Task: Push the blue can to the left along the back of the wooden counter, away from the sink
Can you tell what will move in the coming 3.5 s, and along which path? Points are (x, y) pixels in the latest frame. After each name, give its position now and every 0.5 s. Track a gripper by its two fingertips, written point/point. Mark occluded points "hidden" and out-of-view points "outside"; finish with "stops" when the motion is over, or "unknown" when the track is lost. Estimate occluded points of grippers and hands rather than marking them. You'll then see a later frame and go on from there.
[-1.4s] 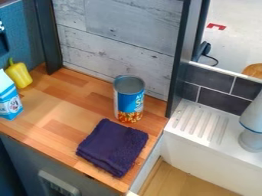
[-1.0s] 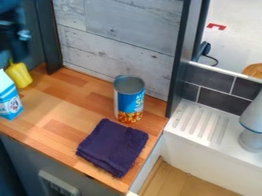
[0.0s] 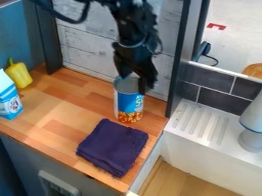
blue soup can: (129, 99) (129, 99) (129, 99) (122, 96) (116, 93) (112, 90) (103, 86) (91, 81)
black robot gripper: (123, 79)/(142, 95) (149, 91)/(169, 106) (158, 100)/(177, 115) (141, 102)/(159, 115) (130, 102)/(148, 114) (128, 98)/(147, 108) (115, 96)/(135, 106) (92, 95)/(112, 103)

